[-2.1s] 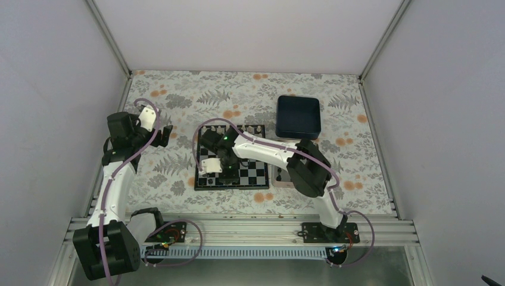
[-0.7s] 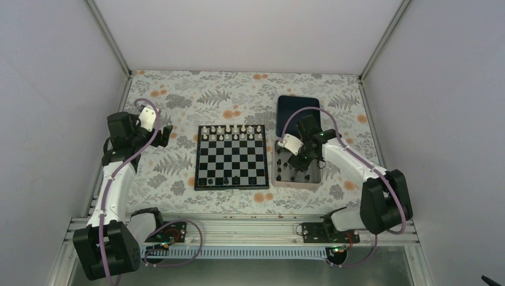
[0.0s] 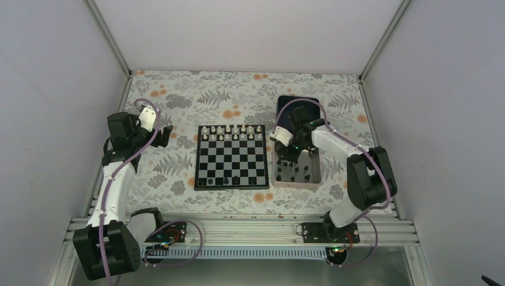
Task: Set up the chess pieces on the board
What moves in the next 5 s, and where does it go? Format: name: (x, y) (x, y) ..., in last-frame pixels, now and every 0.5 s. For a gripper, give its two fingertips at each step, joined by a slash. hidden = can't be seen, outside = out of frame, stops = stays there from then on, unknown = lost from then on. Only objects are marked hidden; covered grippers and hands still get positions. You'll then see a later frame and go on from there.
black chess piece: (279, 161) (279, 161) (278, 162) (278, 162) (278, 162) (278, 161) (279, 160) hidden (262, 179) stops
robot's right gripper: (280, 158)/(285, 150) (277, 161)/(282, 154) (276, 160)/(280, 154) (276, 159)/(280, 152) (275, 164)/(279, 158) (276, 162)/(277, 160) (277, 158)/(278, 156) (266, 170)/(267, 169) (262, 180)/(262, 178) (261, 182)/(262, 179) (266, 173)/(268, 163)

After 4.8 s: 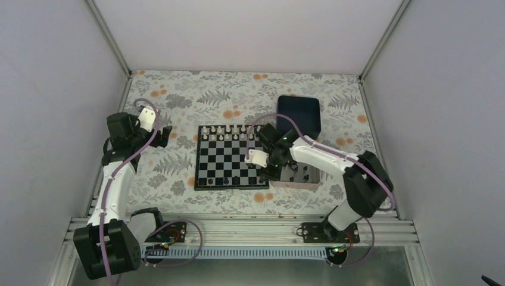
black chess piece: (306, 177) (306, 177) (306, 177) (306, 177) (306, 177) (306, 177) hidden hidden hidden (246, 178) (244, 180)
robot's right gripper: (263, 179)/(265, 170) (291, 158)/(296, 150) (307, 174)/(312, 167) (307, 179)/(312, 172) (307, 178)/(309, 174) (308, 175)/(309, 174) (301, 158)/(301, 157) (268, 171)/(268, 170) (250, 174)/(251, 173) (247, 176)/(247, 174) (245, 179)/(245, 178)

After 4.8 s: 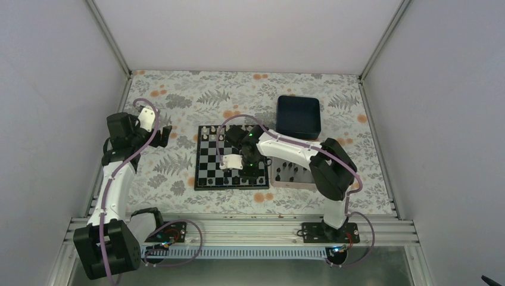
robot's right gripper: (245, 178)/(245, 177) (244, 179)/(244, 178) (245, 179)/(245, 178) (248, 176)/(248, 166) (287, 149)/(293, 139) (286, 154)/(291, 145) (278, 152)/(283, 144) (276, 153)/(279, 146) (276, 152)/(277, 151) (279, 145)/(279, 144) (229, 150)/(229, 149)

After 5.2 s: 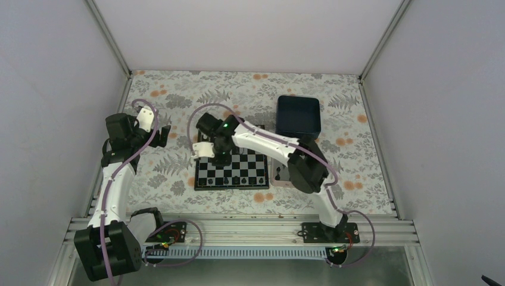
robot's right gripper: (215, 164)/(215, 162) (204, 173)/(203, 172) (204, 174)/(204, 173) (203, 173)/(203, 172) (203, 176)/(202, 167) (237, 133)/(240, 121) (279, 151)/(284, 143) (281, 162)/(284, 156) (279, 167)/(281, 162) (278, 170)/(280, 166) (278, 159)/(279, 157)

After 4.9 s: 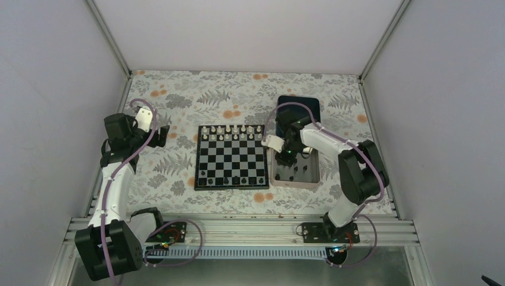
black pawn: (279, 164) hidden hidden hidden (211, 173) stops
robot's right gripper: (279, 163)/(280, 162) (250, 149)/(250, 148) (217, 168)/(217, 166) (212, 168)/(212, 167) (211, 174)/(211, 173) (212, 175)/(212, 174) (212, 176)/(211, 171) (225, 156)/(225, 147) (278, 149)/(282, 140) (282, 160)/(286, 152) (283, 167)/(287, 159)

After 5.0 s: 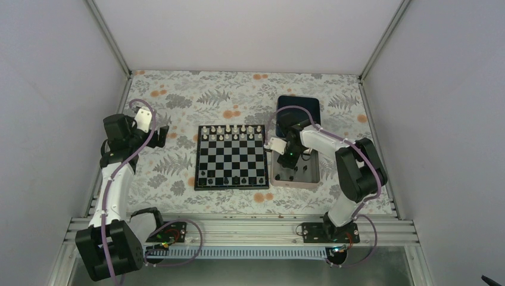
black pawn: (285, 164) (284, 164) hidden hidden hidden hidden (219, 173) stops
robot's right gripper: (283, 167)/(287, 160) (285, 164)/(285, 163) (270, 144)/(270, 143) (228, 162)/(228, 161) (220, 170)/(220, 169) (220, 174)/(220, 173) (219, 175)/(219, 174) (220, 176)/(219, 171) (228, 150)/(229, 140) (286, 156)/(290, 147) (295, 158)/(300, 151)

